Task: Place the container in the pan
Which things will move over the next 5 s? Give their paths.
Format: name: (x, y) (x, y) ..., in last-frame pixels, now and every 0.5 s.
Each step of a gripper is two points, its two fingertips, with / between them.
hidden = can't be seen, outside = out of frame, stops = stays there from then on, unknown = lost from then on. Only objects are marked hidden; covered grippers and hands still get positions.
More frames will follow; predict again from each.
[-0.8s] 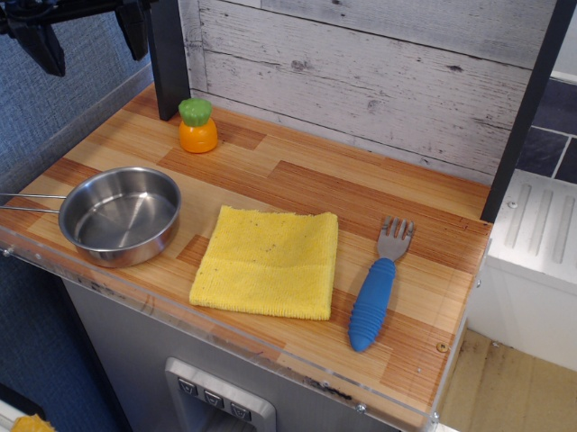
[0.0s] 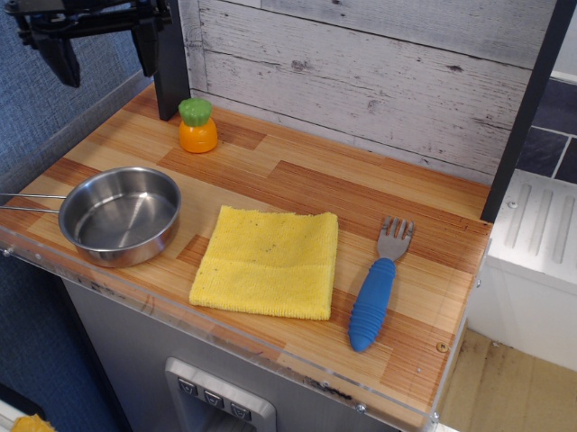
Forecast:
orange toy carrot with green top: (197, 126) (197, 126) (197, 126) (195, 126) (191, 125) (187, 125) (181, 94) (163, 96) (132, 140) (118, 178) (120, 202)
black robot gripper: (73, 86)/(150, 76) (108, 85)/(178, 83) (133, 97)/(198, 96) (148, 116)/(210, 115) (156, 123)/(207, 122) (162, 127)/(203, 127) (152, 95)/(198, 95) (129, 96)/(183, 97) (95, 141)/(151, 143) (81, 179)/(135, 182) (85, 201)/(137, 205)

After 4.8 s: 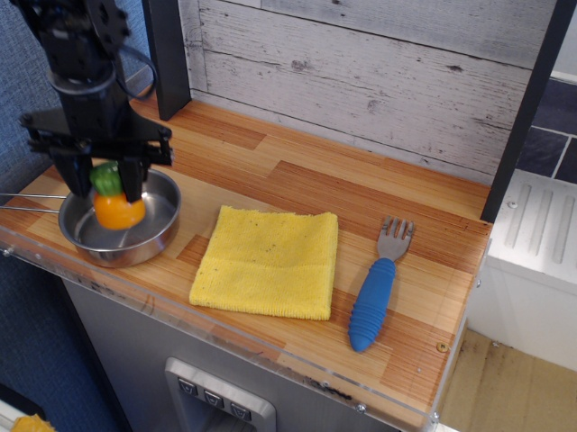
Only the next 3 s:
orange toy carrot with green top: (116, 198) (125, 209) (129, 216) stops
black robot gripper: (81, 197)/(133, 201) (91, 208)/(141, 213) (92, 215)/(146, 220) (78, 217)/(147, 222) (72, 193)/(146, 199) (78, 129)/(157, 138) (82, 91)/(164, 102)

